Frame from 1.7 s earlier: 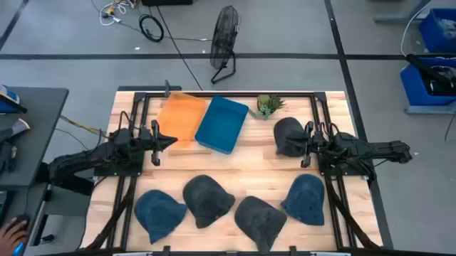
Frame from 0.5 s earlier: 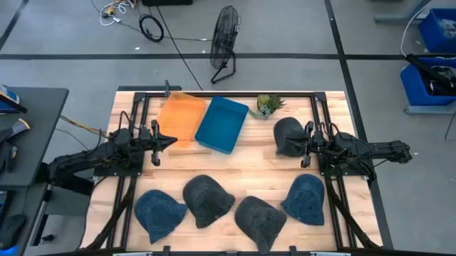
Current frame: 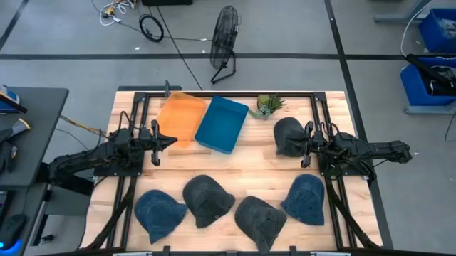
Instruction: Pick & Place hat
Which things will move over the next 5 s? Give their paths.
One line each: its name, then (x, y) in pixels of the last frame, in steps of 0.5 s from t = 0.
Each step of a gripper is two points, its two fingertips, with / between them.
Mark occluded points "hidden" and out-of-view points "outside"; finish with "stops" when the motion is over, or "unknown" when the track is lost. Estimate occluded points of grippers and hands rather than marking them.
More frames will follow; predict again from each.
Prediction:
black cap: (293, 137) (293, 137) (293, 137) (293, 137) (293, 137) (293, 137) (293, 137) (293, 137) (293, 137) (293, 139) (271, 127)
robot's left gripper: (177, 140)/(177, 140) (177, 140)/(177, 140) (177, 139)/(177, 139) (177, 139)/(177, 139) (176, 134)/(176, 137) (164, 111)/(167, 117) (171, 103)/(176, 108) (171, 95)/(177, 100) stops
robot's right gripper: (285, 141)/(285, 138) (285, 141)/(285, 138) (285, 141)/(285, 138) (285, 141)/(285, 138) (285, 142)/(285, 139) (287, 131)/(289, 127) (292, 122)/(297, 114) (279, 133)/(284, 125) (288, 140)/(293, 132) (287, 139)/(290, 132) (287, 129)/(288, 129)

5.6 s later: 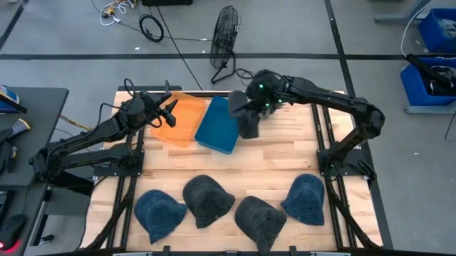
black cap: (244, 114) (237, 117) (230, 120) stops
black cap: (207, 201) (207, 201) (207, 201) (207, 201) (207, 201) (207, 201) (207, 201) (207, 201) (206, 200) (204, 195) (215, 154)
robot's left gripper: (172, 95)/(178, 100) (172, 95)/(178, 100) (172, 95)/(178, 100) (172, 95)/(178, 100) (182, 108)/(186, 114) (189, 123)/(190, 130) (189, 132)/(190, 138) (188, 137)/(189, 143) stops
robot's right gripper: (245, 108)/(245, 108) (229, 113)/(229, 113) (234, 111)/(235, 109) (234, 112)/(237, 106) (241, 119)/(243, 112) (247, 123)/(249, 118) (238, 150)/(238, 144) (217, 189)/(215, 181) (219, 194)/(217, 184) (213, 190)/(213, 183) (221, 153)/(222, 153)

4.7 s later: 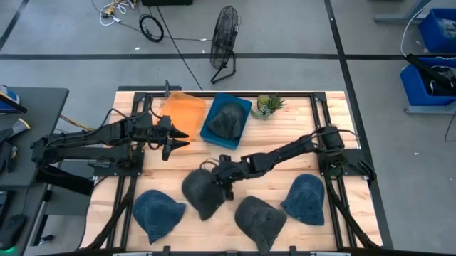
black cap: (204, 193) (223, 128) (228, 111) (225, 119) (224, 124) stops
dark grey cap: (259, 223) (259, 223) (259, 223) (259, 223) (259, 223) (259, 223) (259, 223) (259, 223) (258, 222) (250, 199) (234, 145)
robot's right gripper: (213, 181)/(213, 180) (235, 125)/(235, 124) (239, 110)/(239, 110) (237, 121)/(237, 121) (232, 124)/(235, 123) (238, 133)/(241, 129) (266, 157)/(269, 150) (272, 205)/(271, 195) (269, 218)/(268, 208) (262, 202)/(262, 202) (247, 150)/(248, 149)

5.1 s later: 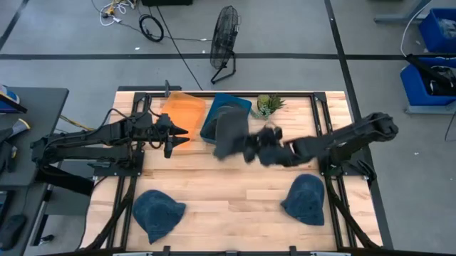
dark grey cap: (231, 134) (227, 112) (224, 118) stops
blue denim cap: (157, 214) (157, 214) (157, 214) (157, 214) (157, 214) (157, 214) (157, 214) (157, 214) (161, 198) (168, 171) (174, 144)
robot's left gripper: (188, 132)/(189, 139) (189, 132)/(190, 138) (189, 131)/(190, 138) (189, 132)/(190, 138) (189, 145)/(188, 151) (183, 171)/(182, 176) (173, 168)/(174, 173) (163, 199)/(166, 204) (158, 203)/(160, 208) (165, 198)/(165, 198) (175, 144)/(175, 144)
robot's right gripper: (248, 136)/(249, 135) (241, 119)/(243, 119) (239, 126)/(240, 126) (238, 123)/(242, 122) (243, 123)/(248, 120) (248, 133)/(252, 128) stops

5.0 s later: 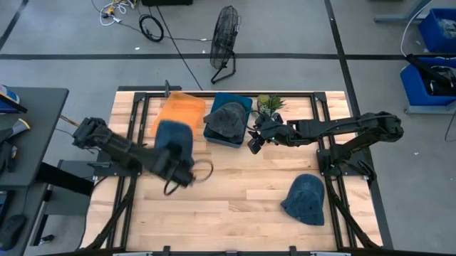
blue denim cap: (174, 144) (176, 133) (178, 122) (181, 122) (185, 128) stops
blue denim cap: (305, 201) (305, 201) (305, 201) (305, 201) (305, 201) (305, 201) (305, 201) (305, 201) (305, 202) (303, 204) (257, 185)
robot's left gripper: (175, 144)/(175, 144) (172, 109)/(172, 109) (176, 114)/(176, 114) (188, 117)/(187, 117) (191, 124)/(190, 125) (191, 122)/(190, 128) (194, 127)/(194, 132) (198, 121)/(199, 127) (198, 121)/(199, 126) (198, 121)/(199, 126) (199, 125)/(199, 128)
robot's right gripper: (249, 132)/(254, 127) (250, 133)/(254, 128) (250, 133)/(254, 128) (249, 133)/(254, 128) (249, 133)/(254, 128) (250, 136)/(254, 130) (276, 166)/(279, 160) (301, 194)/(305, 189) (303, 198)/(306, 193) (305, 195)/(306, 195) (266, 179)/(266, 179)

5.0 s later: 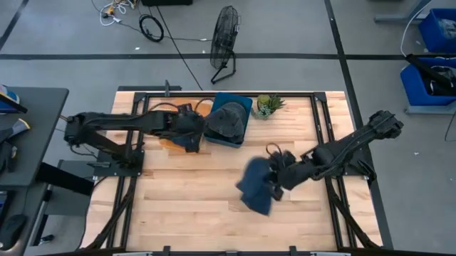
blue denim cap: (257, 185) (230, 127) (224, 126) (224, 127) (222, 134) (214, 131) (182, 111) (162, 115) (178, 119) (185, 122) (187, 130)
robot's left gripper: (199, 125)/(199, 128) (179, 117)/(179, 117) (203, 124)/(203, 131) (223, 122)/(224, 130) (222, 122)/(222, 126) (216, 122)/(216, 123) (186, 102)/(186, 103) (161, 103)/(162, 104) (174, 109)/(175, 109) (182, 112)/(182, 113) (187, 126)/(187, 126)
robot's right gripper: (266, 179)/(266, 179) (239, 125)/(239, 125) (230, 124)/(230, 124) (226, 126)/(226, 126) (225, 132)/(225, 132) (227, 134)/(229, 129) (236, 136)/(240, 127) stops

